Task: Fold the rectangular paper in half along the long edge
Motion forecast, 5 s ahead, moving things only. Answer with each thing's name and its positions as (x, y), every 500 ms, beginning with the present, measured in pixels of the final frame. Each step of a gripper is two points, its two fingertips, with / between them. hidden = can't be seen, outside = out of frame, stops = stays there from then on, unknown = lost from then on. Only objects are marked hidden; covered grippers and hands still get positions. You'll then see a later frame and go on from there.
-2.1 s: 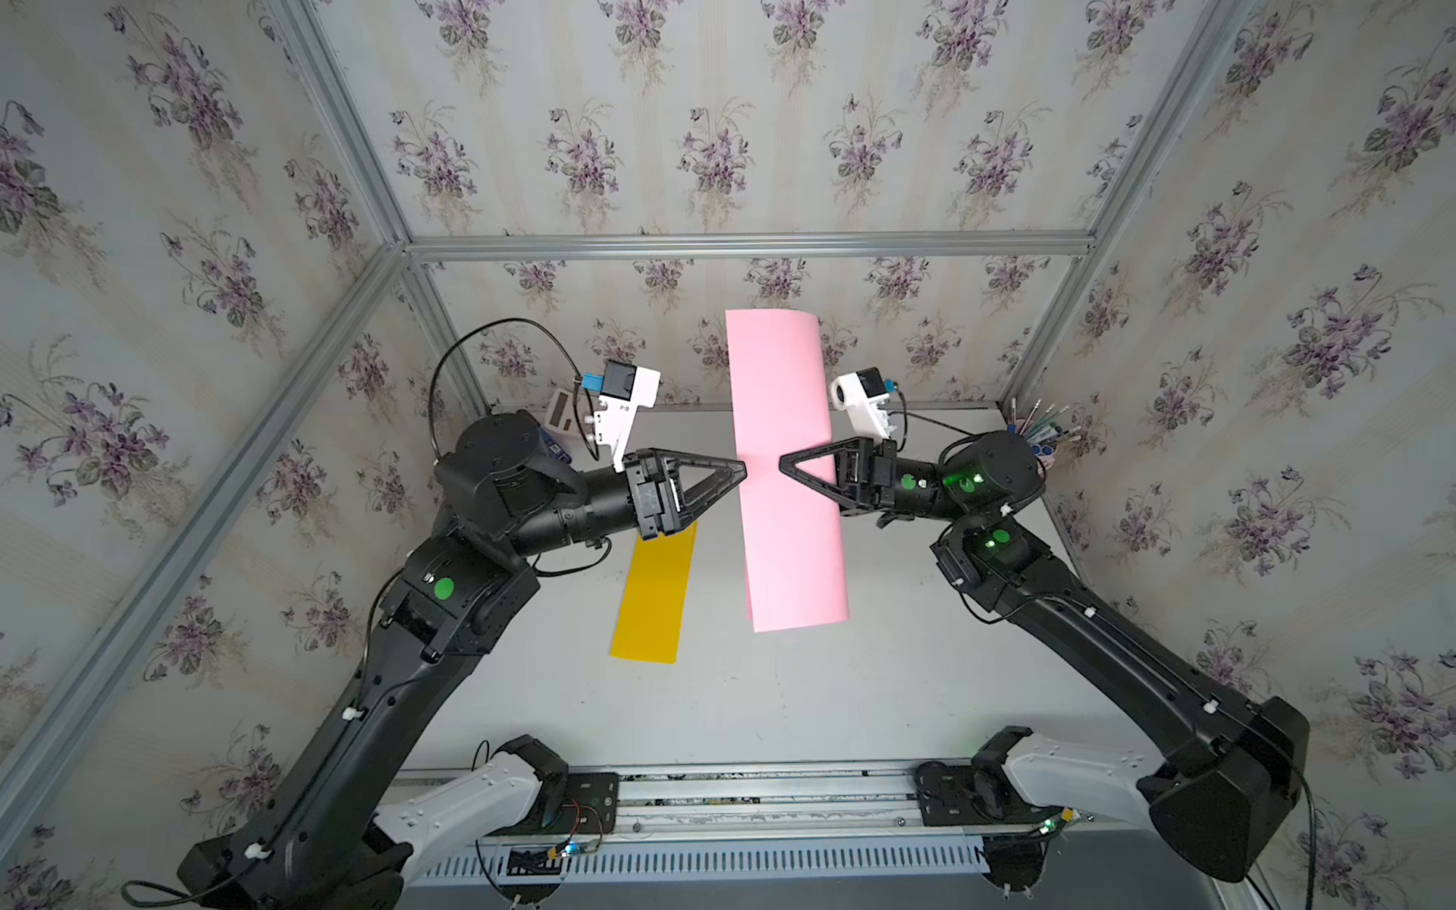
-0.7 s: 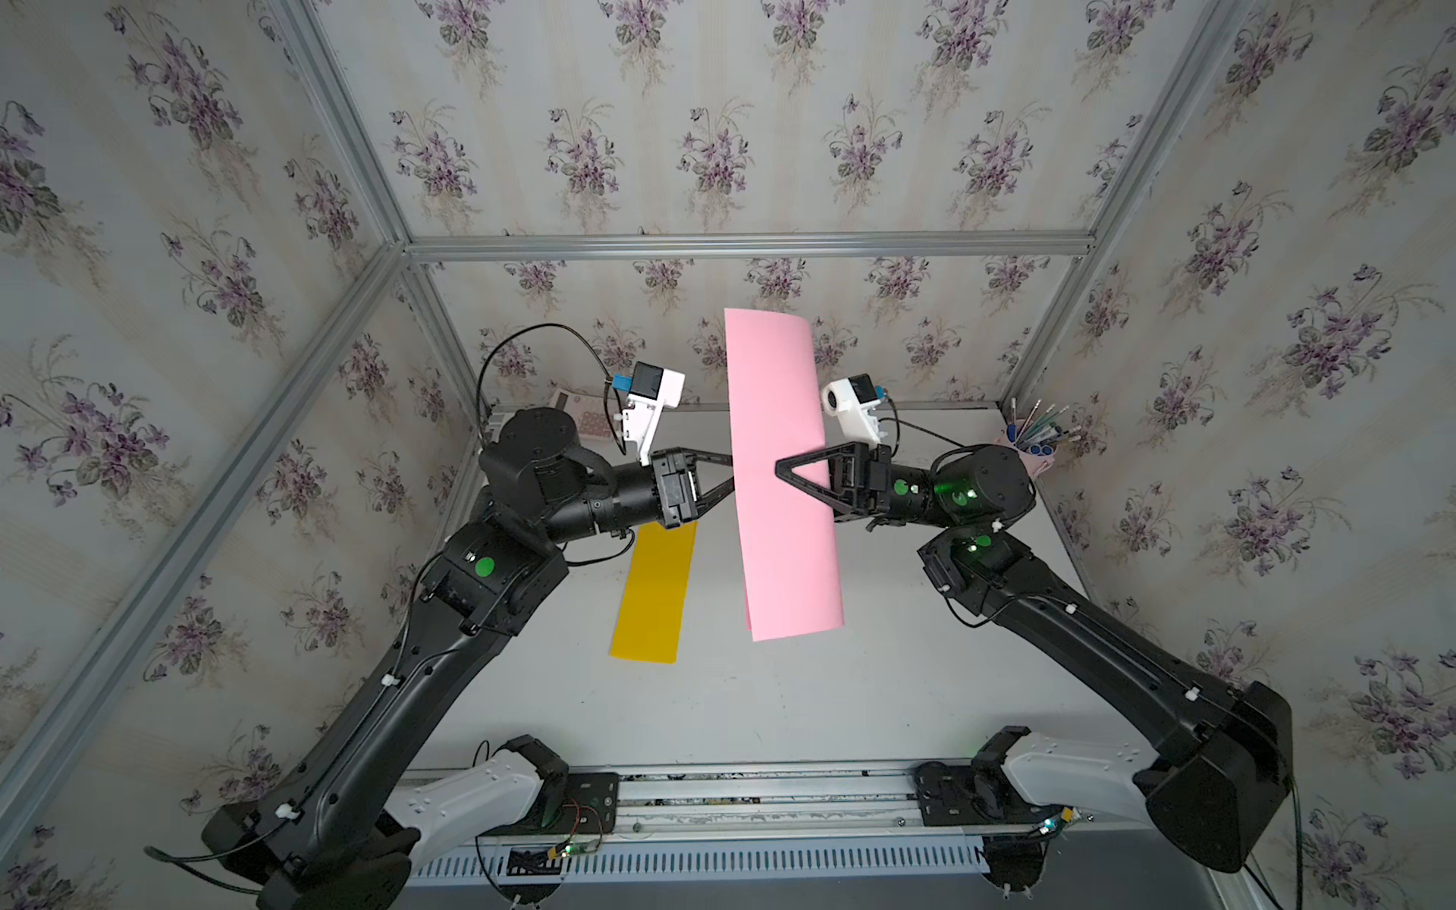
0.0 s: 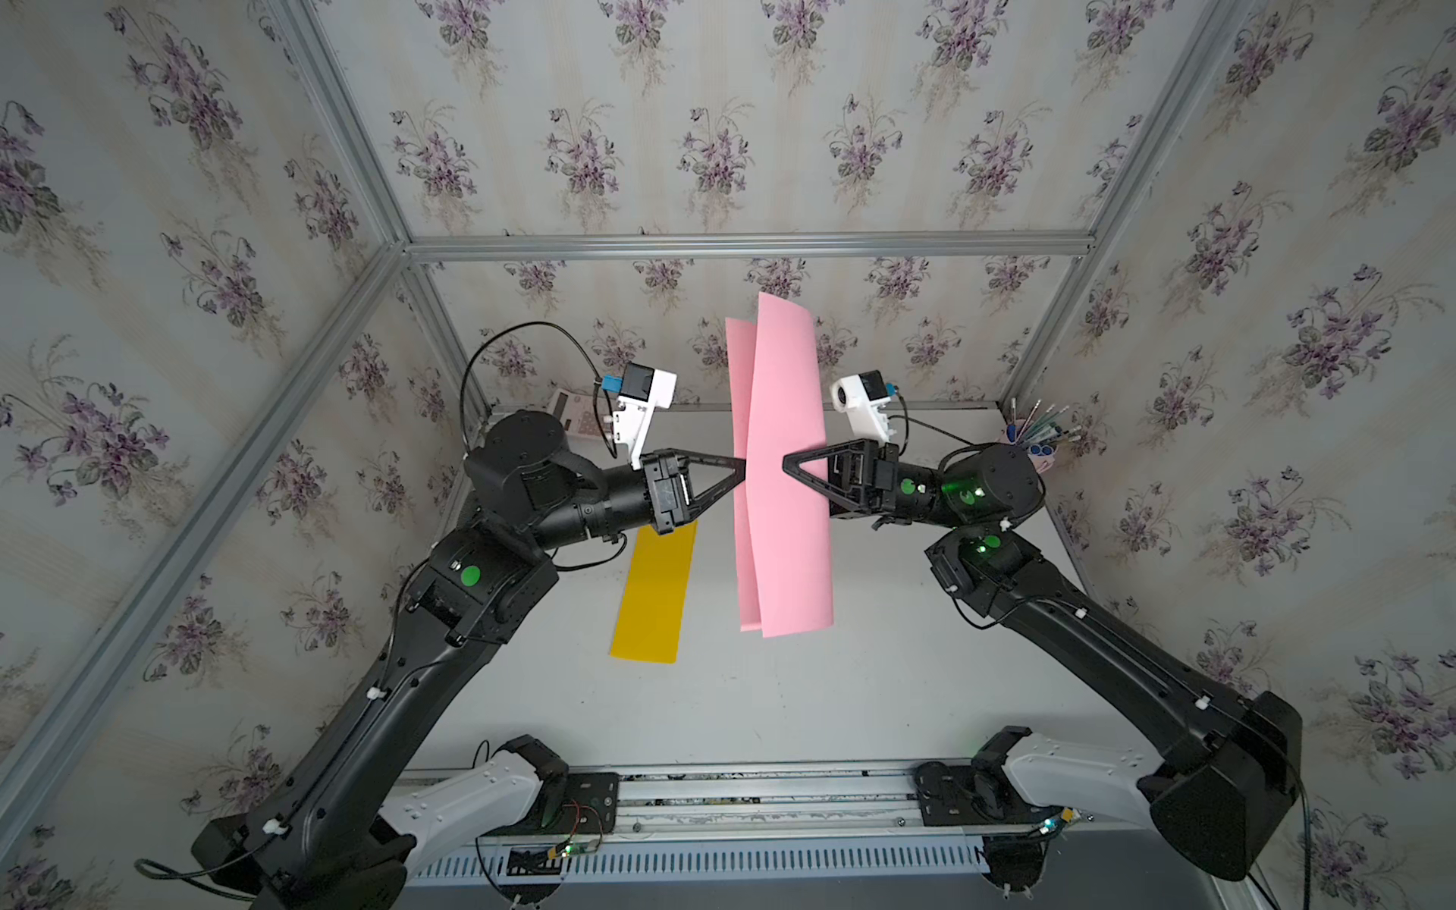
robot's left gripper: (747, 467)/(748, 468) (748, 466)/(748, 466) (744, 466)/(745, 466) (744, 467)/(747, 467) (743, 467)/(743, 467) (741, 467)/(741, 468) (740, 467)/(741, 467) (733, 464)/(744, 468) (719, 451)/(736, 455) (727, 454)/(742, 457) (730, 457)/(744, 459)

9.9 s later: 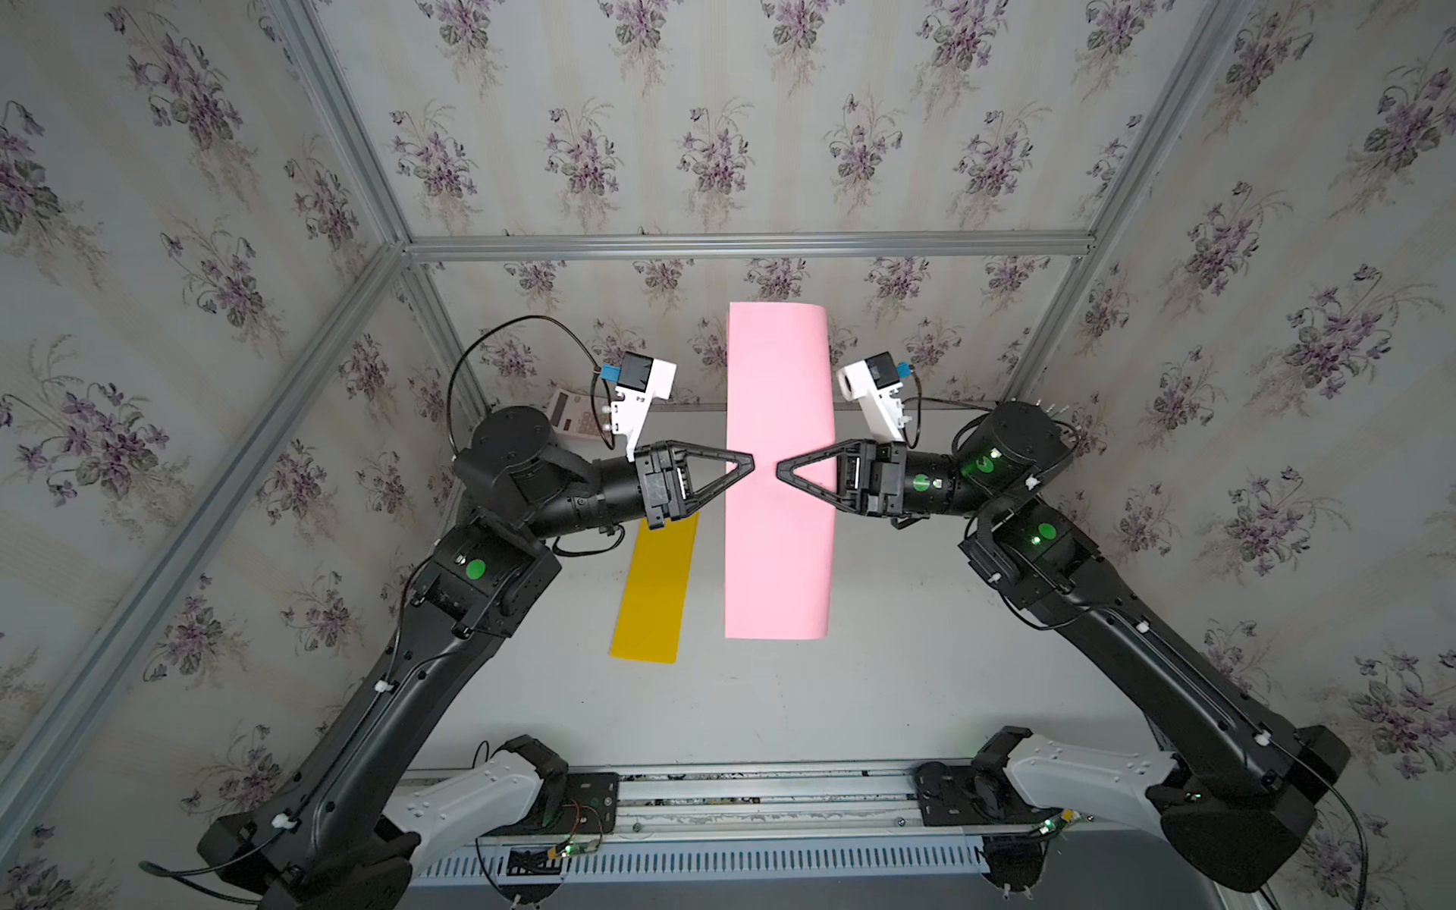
robot's right gripper: (779, 468)/(777, 468) (783, 465)/(777, 465) (785, 462)/(783, 462) (787, 463)/(787, 463) (793, 463)/(793, 463) (804, 465)/(802, 464) (804, 476)/(800, 473) (802, 488)/(800, 487) (806, 481)/(804, 478) stops

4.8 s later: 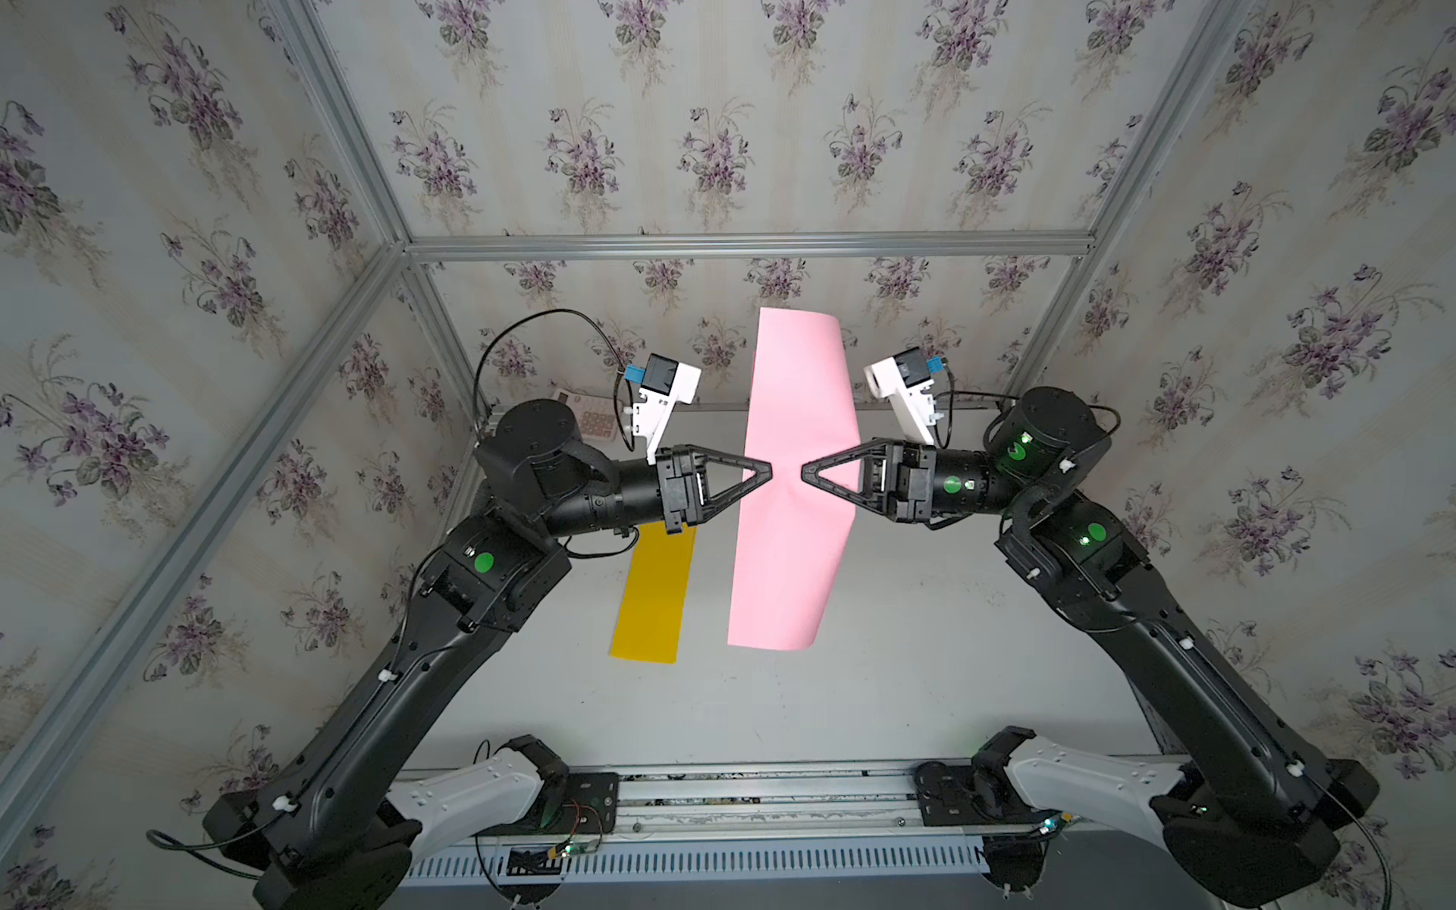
robot's left gripper: (769, 471)/(770, 471) (778, 475)/(781, 477) (785, 479)/(785, 479) (780, 480)/(780, 481) (786, 489)/(786, 490) (787, 492)/(787, 493) (790, 496)/(790, 497) (792, 498)/(792, 498) (788, 485)/(788, 486) (794, 457)/(795, 457) (800, 449)/(801, 450)
robot's right gripper: (802, 472)/(802, 472) (795, 474)/(795, 474) (795, 469)/(792, 468) (826, 442)/(825, 441) (835, 414)/(835, 414) (842, 387)/(842, 387) (864, 356)/(862, 354) (871, 343)/(869, 342) (880, 381)/(873, 376) (871, 450)/(864, 446) (848, 475)/(847, 474)

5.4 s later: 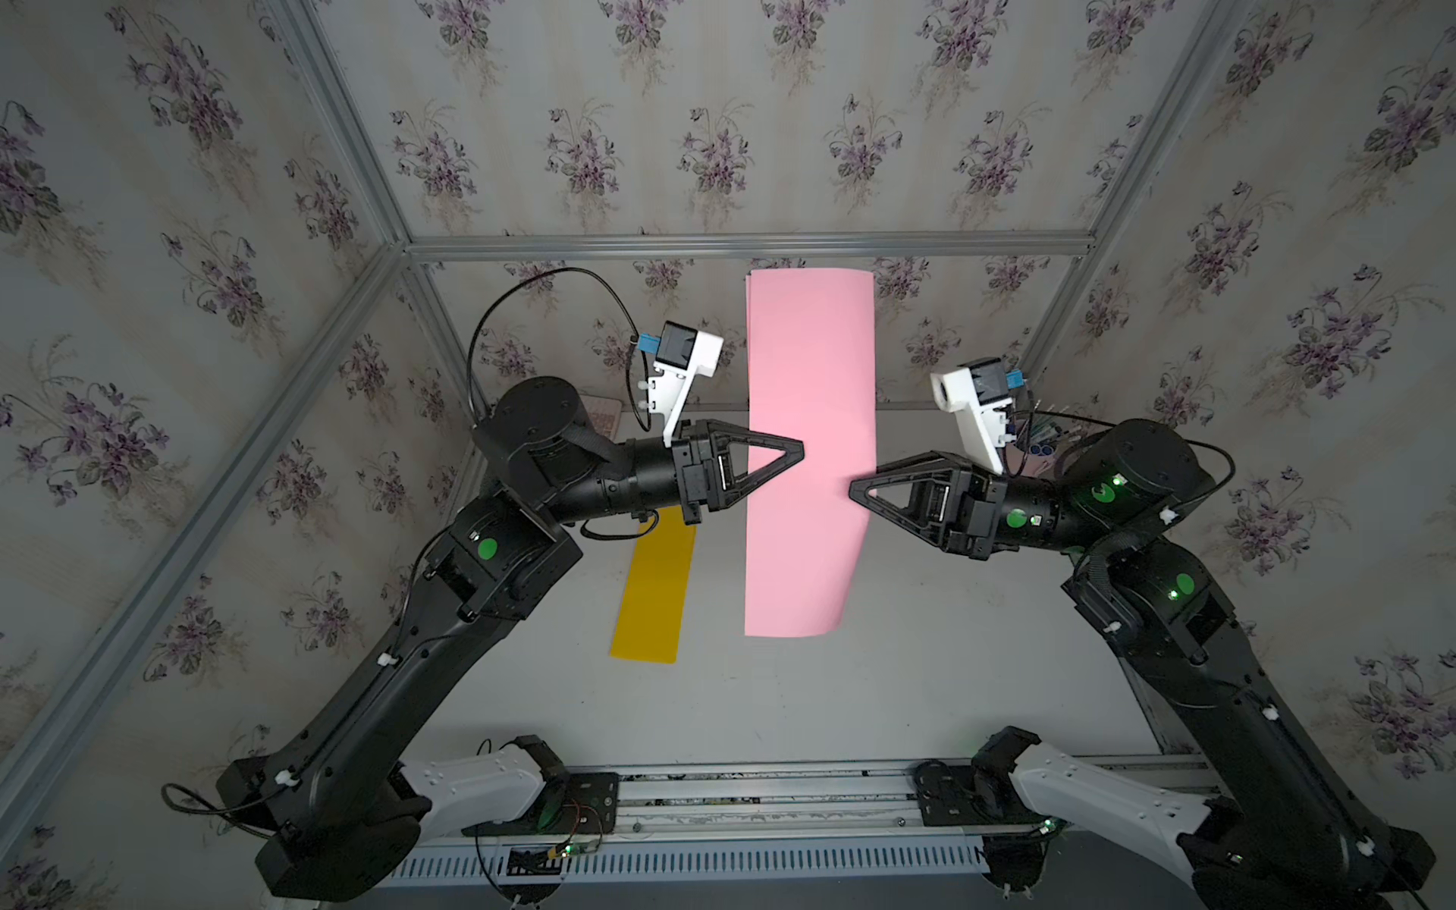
pink paper sheet: (810, 450) (814, 448) (814, 444) (814, 441) (818, 438) (822, 434) (824, 432) (824, 428) (824, 425) (755, 425) (753, 526)
robot's left gripper: (800, 448)/(801, 448) (801, 450)/(802, 450) (802, 447)/(803, 448) (804, 443)/(805, 444) (807, 437)/(808, 438) (812, 436)/(812, 436) (814, 432)/(815, 433) (815, 432)/(816, 433) (816, 431)/(817, 432) (753, 428)/(754, 428) (748, 537)/(749, 537)
robot's right gripper: (850, 486)/(846, 481) (845, 500)/(845, 499) (848, 522)/(846, 516) (850, 542)/(848, 536) (857, 562)/(855, 558) (859, 577)/(857, 572) (862, 591)/(862, 590) (862, 603)/(861, 600) (863, 602)/(863, 602) (877, 517)/(905, 509) (930, 479)/(998, 488)

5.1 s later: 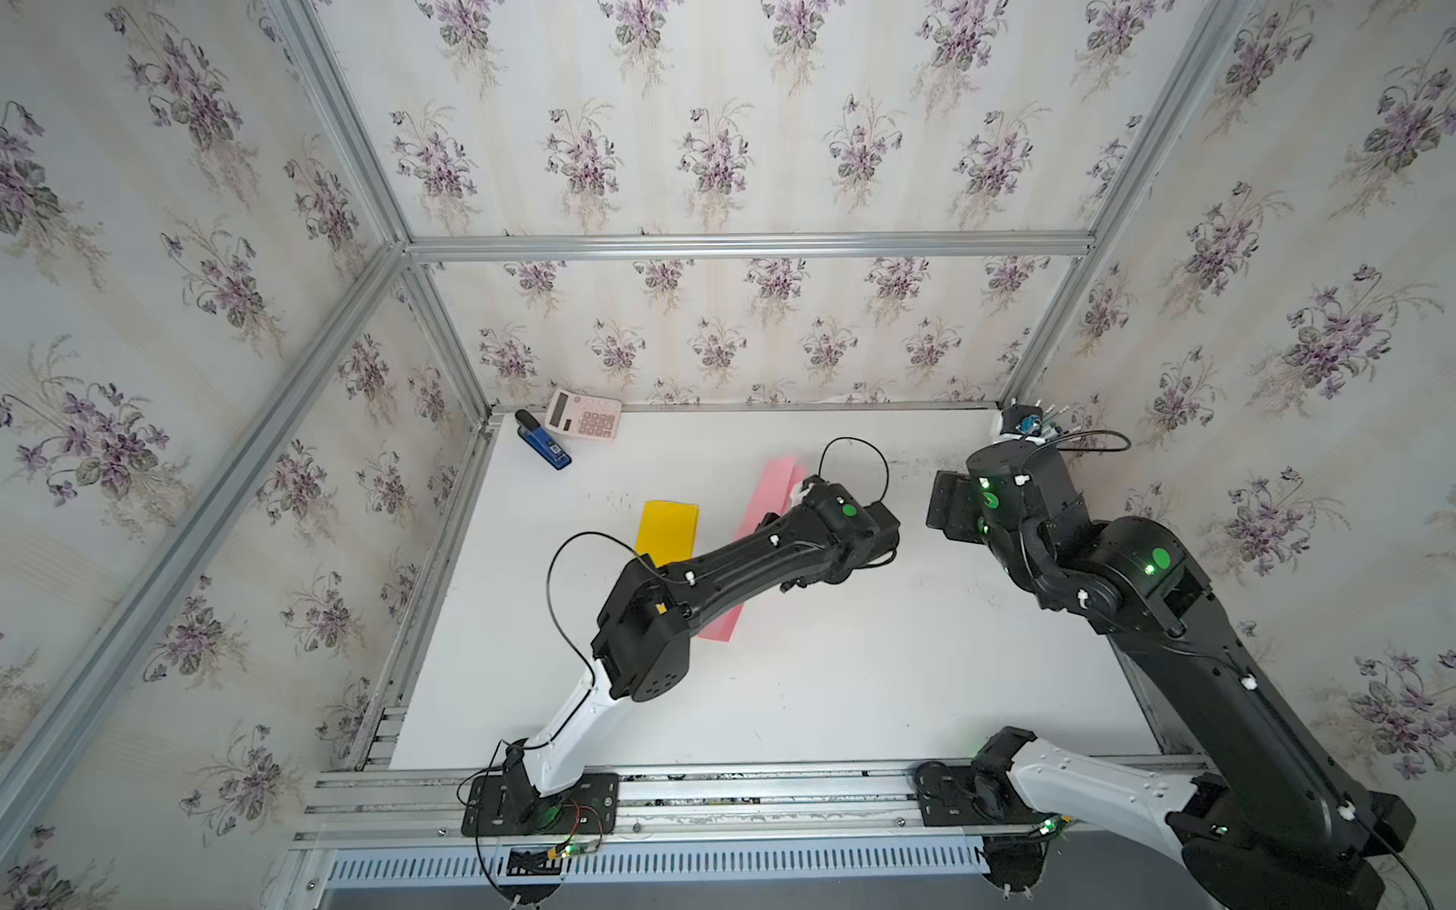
pink paper sheet: (753, 546) (779, 568) stops
robot's left gripper: (753, 544)/(754, 545) (789, 573)/(791, 574) (795, 564)/(845, 588) (751, 582)/(802, 617) (745, 641)/(785, 689) (741, 566)/(791, 602) (700, 478)/(756, 514) (738, 473)/(790, 511) (784, 472)/(839, 511) (801, 487)/(859, 526) (806, 520)/(860, 563)
robot's right gripper: (939, 481)/(1007, 490) (925, 507)/(1001, 513) (918, 513)/(992, 520) (891, 524)/(949, 512) (842, 551)/(887, 513) (816, 501)/(867, 468) (787, 445)/(842, 440) (790, 475)/(848, 477) (796, 516)/(853, 520) (805, 508)/(862, 508) (800, 435)/(857, 443)

